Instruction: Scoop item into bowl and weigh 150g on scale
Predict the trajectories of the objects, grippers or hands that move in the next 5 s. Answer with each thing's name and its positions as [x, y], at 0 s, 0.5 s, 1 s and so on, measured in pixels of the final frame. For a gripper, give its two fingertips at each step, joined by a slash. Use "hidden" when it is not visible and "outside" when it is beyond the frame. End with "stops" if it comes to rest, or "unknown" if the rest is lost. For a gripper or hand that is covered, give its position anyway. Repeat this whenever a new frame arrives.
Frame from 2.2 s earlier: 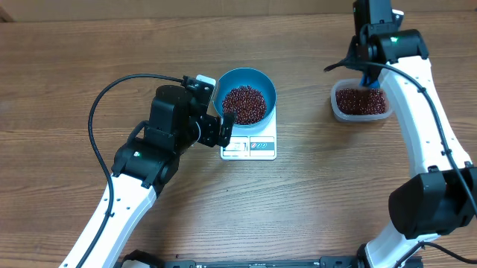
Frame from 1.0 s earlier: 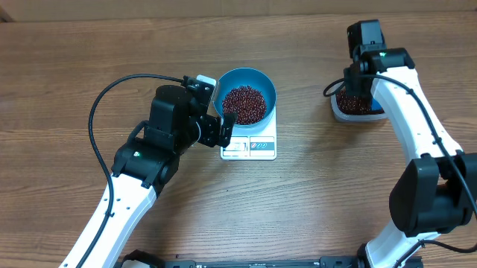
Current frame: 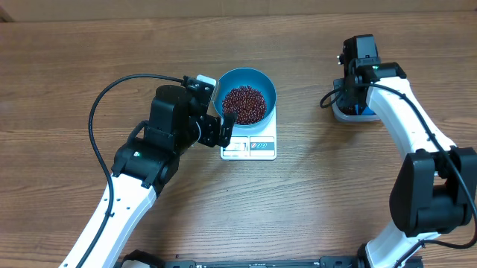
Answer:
blue plastic scoop: [364, 107] [363, 105] [372, 100] [381, 95] [383, 94] [374, 88] [367, 77] [319, 71] [270, 67] [261, 67] [260, 66]
robot's right gripper: [352, 95]/[352, 95] [354, 93]/[354, 93] [367, 91]/[367, 91] [382, 89]/[382, 89] [385, 87]/[385, 87] [381, 83]/[381, 83] [376, 72]/[376, 72] [322, 65]/[322, 65] [275, 64]/[275, 64] [262, 69]/[262, 69] [263, 68]/[263, 68]

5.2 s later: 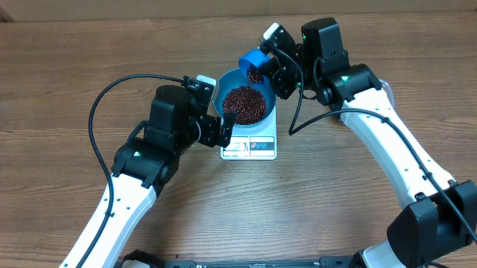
blue plastic scoop: [260, 65] [261, 65] [261, 66] [259, 66] [263, 63] [302, 55] [353, 69] [377, 86] [379, 94] [372, 94] [361, 101]
robot's right gripper: [263, 68]/[263, 68] [263, 69]/[264, 69] [264, 69]/[264, 69] [262, 70]/[262, 70] [275, 57]/[276, 57] [314, 48]/[314, 48] [367, 69]/[367, 69] [382, 79]/[382, 79] [377, 75]/[377, 75] [373, 73]/[373, 73] [370, 89]/[370, 89]

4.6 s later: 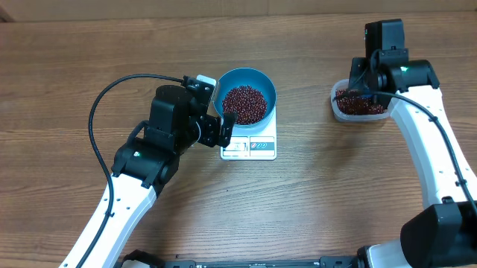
blue plastic scoop: [370, 94] [359, 103] [356, 102] [353, 103] [353, 103] [356, 105] [360, 108] [361, 108] stops
robot's right gripper: [369, 75]/[369, 75] [369, 90]/[369, 90] [364, 85]/[370, 99] [358, 86]/[373, 113] [357, 85]/[375, 117] [366, 83]/[383, 116] [367, 95]/[386, 127] [368, 92]/[387, 124] [356, 80]/[376, 112] [353, 75]/[375, 107] [353, 83]/[391, 100]

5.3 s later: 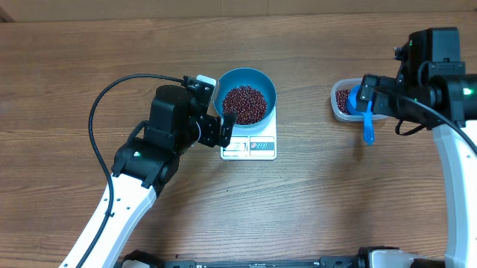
teal bowl of red beans: [245, 98] [245, 98] [245, 98] [245, 98] [245, 98] [245, 98] [244, 98] [240, 101] [235, 106] stops
robot's left gripper: [199, 103]/[236, 116] [199, 103]/[236, 116] [199, 103]/[236, 116] [199, 103]/[236, 116] [199, 105]/[235, 118] [205, 108]/[239, 120] [223, 110]/[253, 121] [215, 116]/[246, 126] [218, 111]/[249, 122] [220, 105]/[252, 116] [211, 113]/[245, 125]

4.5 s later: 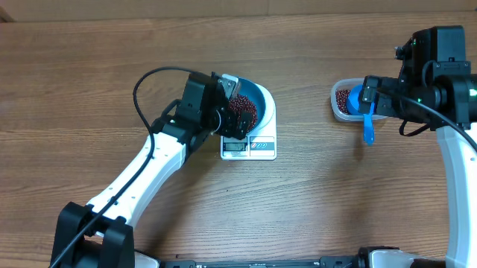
robot's left gripper: [220, 105]/[252, 116] [211, 113]/[245, 125] [192, 139]/[228, 150] [193, 140]/[228, 151] [198, 133]/[231, 143] [201, 126]/[234, 136] [201, 125]/[234, 135] [201, 130]/[234, 140] [200, 132]/[234, 142] [200, 121]/[235, 132] [205, 81]/[242, 100]

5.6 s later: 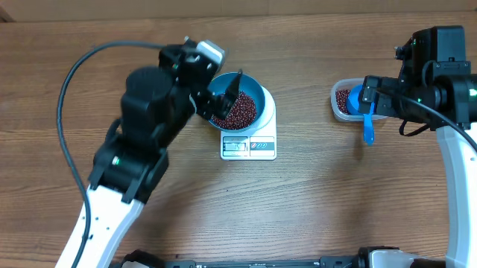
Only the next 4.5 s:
robot's left gripper: [196, 48]/[238, 75] [150, 79]/[198, 97] [114, 119]/[163, 125] [105, 144]/[150, 143] [114, 158]/[154, 153] stops
robot's right gripper: [363, 98]/[409, 105] [363, 98]/[409, 105] [363, 98]/[409, 105] [363, 98]/[409, 105] [363, 98]/[409, 105] [363, 98]/[409, 105] [363, 98]/[409, 105] [363, 98]/[409, 105] [369, 99]/[417, 106] [376, 48]/[425, 56]

